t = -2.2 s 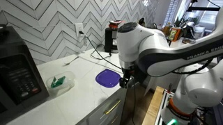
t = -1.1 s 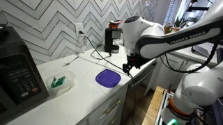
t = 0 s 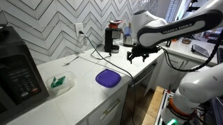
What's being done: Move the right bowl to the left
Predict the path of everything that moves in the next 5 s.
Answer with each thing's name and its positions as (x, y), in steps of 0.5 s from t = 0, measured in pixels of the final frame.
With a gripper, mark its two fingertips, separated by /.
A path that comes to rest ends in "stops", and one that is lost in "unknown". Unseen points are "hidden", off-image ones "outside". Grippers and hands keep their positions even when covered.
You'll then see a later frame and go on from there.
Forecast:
clear plastic bowl: (143, 52) (143, 52) (143, 52) (143, 52) (143, 52) (144, 52) (144, 52) (144, 49) (143, 45) (138, 44) (117, 41)
gripper: (143, 62)/(132, 63) (147, 57)/(136, 57) (146, 56)/(136, 56) (149, 54)/(141, 55) (148, 50)/(142, 52) (143, 51)/(137, 53) (139, 53)/(136, 54) (139, 53)/(138, 53) (134, 46)/(133, 46) (133, 46)/(132, 46) (111, 42)/(110, 42)

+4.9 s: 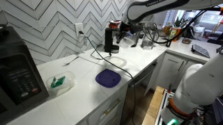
clear plastic bowl: (125, 41) (95, 39) (84, 45) (82, 57) (90, 60) (86, 61) (80, 62) (79, 64) (80, 65) (81, 67) (82, 68)
gripper: (118, 43)/(118, 44) (86, 39)/(86, 39) (78, 41)/(77, 42) (79, 63)/(78, 64) (90, 65)/(90, 66) (89, 67)/(89, 67) (84, 69)/(84, 70) (84, 70)/(85, 71) (88, 71)/(88, 72) (88, 72)/(88, 73) (87, 74)/(88, 75)

